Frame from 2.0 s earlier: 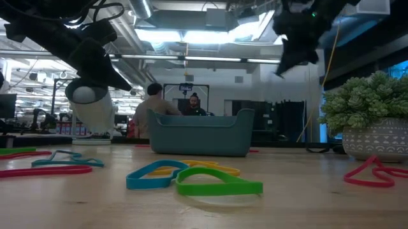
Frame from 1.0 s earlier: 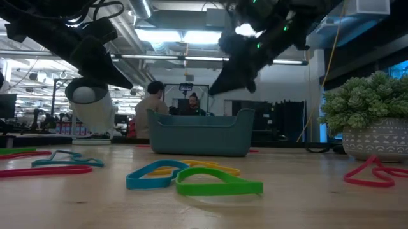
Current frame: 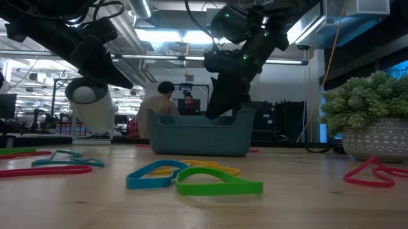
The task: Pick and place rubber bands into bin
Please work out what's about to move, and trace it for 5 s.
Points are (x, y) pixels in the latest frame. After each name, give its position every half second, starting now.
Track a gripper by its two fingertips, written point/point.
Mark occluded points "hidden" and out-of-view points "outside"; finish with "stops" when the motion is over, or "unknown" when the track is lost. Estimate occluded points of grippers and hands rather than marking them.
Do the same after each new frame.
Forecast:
red rubber band: (23, 155) (23, 155) (23, 155) (23, 155) (23, 155) (23, 155) (23, 155) (31, 146) (39, 137) (85, 112) (166, 92)
robot's left gripper: (132, 87)/(132, 87) (132, 87)/(132, 87) (131, 90)/(131, 90) (126, 88)/(126, 88) (110, 101)/(110, 101) (36, 133)/(38, 133) (36, 144)/(41, 144) (30, 161)/(34, 163) (38, 145)/(38, 145) (108, 75)/(108, 75) (183, 50)/(183, 50)
robot's right gripper: (207, 116)/(210, 118) (234, 83)/(236, 86) (274, 87)/(273, 90) (284, 103)/(283, 106) (284, 104)/(284, 107) (287, 108)/(286, 111) stops

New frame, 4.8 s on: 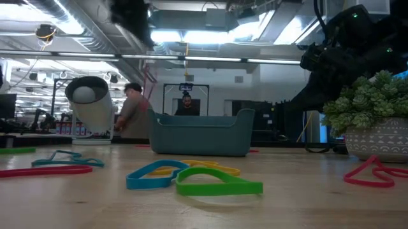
red rubber band: (148, 81) (189, 107) hidden hidden hidden hidden hidden hidden hidden hidden hidden
red rubber band: (245, 151) (245, 151) (245, 151) (245, 151) (245, 151) (245, 151) (245, 151) (245, 151) (245, 151) (245, 151) (258, 144)
robot's left gripper: (154, 48)/(154, 48) (189, 88)/(189, 88) (186, 134)/(187, 134) (190, 104)/(193, 103) (150, 84)/(150, 83) (114, 89)/(114, 89) (110, 92)/(110, 92) (113, 88)/(113, 87) stops
robot's right gripper: (286, 107)/(286, 110) (287, 107)/(286, 110) (287, 107)/(286, 110) (287, 107)/(286, 110) (287, 108)/(286, 111) (284, 104)/(284, 107) (264, 83)/(266, 83) (264, 135)/(265, 135) (250, 142)/(250, 142) (256, 154)/(256, 154) (268, 149)/(268, 149)

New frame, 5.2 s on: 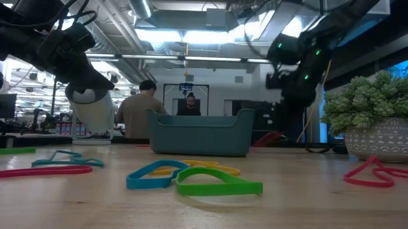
red rubber band: (264, 141) (240, 110) (221, 86) hidden hidden hidden hidden hidden hidden hidden hidden
robot's left gripper: (113, 87)/(113, 87) (113, 87)/(113, 87) (114, 87)/(114, 87) (115, 85)/(115, 85) (115, 85)/(115, 85) (115, 85)/(115, 85) (117, 82)/(117, 82) (119, 78)/(119, 78) (124, 92)/(124, 92) (103, 120)/(101, 119) (74, 151)/(72, 151)
robot's right gripper: (277, 129)/(277, 129) (259, 76)/(259, 76) (232, 60)/(232, 60) (205, 94)/(205, 94) (200, 130)/(201, 130) (203, 115)/(205, 116) (234, 89)/(235, 90) (283, 71)/(283, 71) (292, 63)/(291, 63) (298, 67)/(297, 67) (302, 62)/(302, 63)

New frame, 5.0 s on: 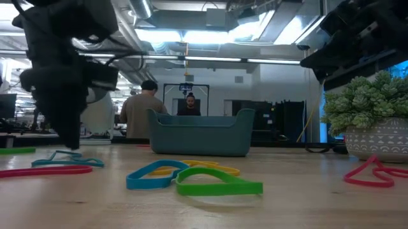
teal rubber band: (68, 160) (68, 159) (138, 93) (190, 77) (205, 113) hidden hidden hidden hidden hidden hidden
robot's left gripper: (74, 151)/(72, 151) (65, 156)/(65, 156) (145, 87)/(145, 87) (204, 46)/(204, 46) (207, 122)/(207, 122) (207, 127)/(207, 129) (192, 81)/(194, 81) (144, 81)/(144, 81) (127, 90)/(127, 90) stops
robot's right gripper: (302, 62)/(302, 63) (303, 62)/(302, 62) (303, 63)/(302, 63) (303, 63)/(302, 64) (303, 64)/(302, 65) (303, 65)/(302, 65) (304, 66)/(303, 66) (299, 61)/(299, 62) (280, 65)/(281, 66) (287, 106)/(291, 107) (306, 137)/(304, 138)

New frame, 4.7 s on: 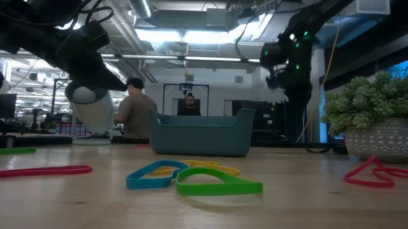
black rubber band: (317, 149) (317, 149) (316, 143) (298, 107) (244, 83) (210, 120) hidden hidden hidden hidden hidden
robot's left gripper: (126, 89)/(126, 89) (126, 89)/(126, 89) (126, 89)/(126, 89) (126, 89)/(126, 89) (128, 89)/(128, 89) (127, 89)/(127, 89) (127, 90)/(127, 90) (127, 90)/(127, 90) (127, 90)/(127, 90) (135, 81)/(135, 81) (134, 87)/(136, 85)
robot's right gripper: (293, 120)/(296, 120) (309, 145)/(308, 145) (318, 150)/(318, 150) (295, 105)/(295, 105) (233, 82)/(233, 82) (202, 128)/(202, 128) (204, 133)/(205, 134) (210, 120)/(210, 122) (240, 81)/(240, 81) (265, 75)/(265, 75) (262, 73)/(262, 73)

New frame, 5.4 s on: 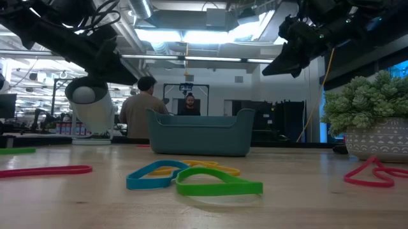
green rubber band: hidden hidden hidden hidden hidden hidden (168, 113) (180, 94) (194, 84) (201, 123) hidden
robot's left gripper: (134, 84)/(137, 82) (134, 85)/(137, 82) (141, 99)/(146, 98) (162, 116)/(168, 118) (166, 142)/(172, 145) (165, 148)/(168, 149) (164, 128)/(165, 128) (183, 85)/(183, 85) (199, 75)/(199, 75) (201, 122)/(201, 122) (201, 123)/(204, 123)

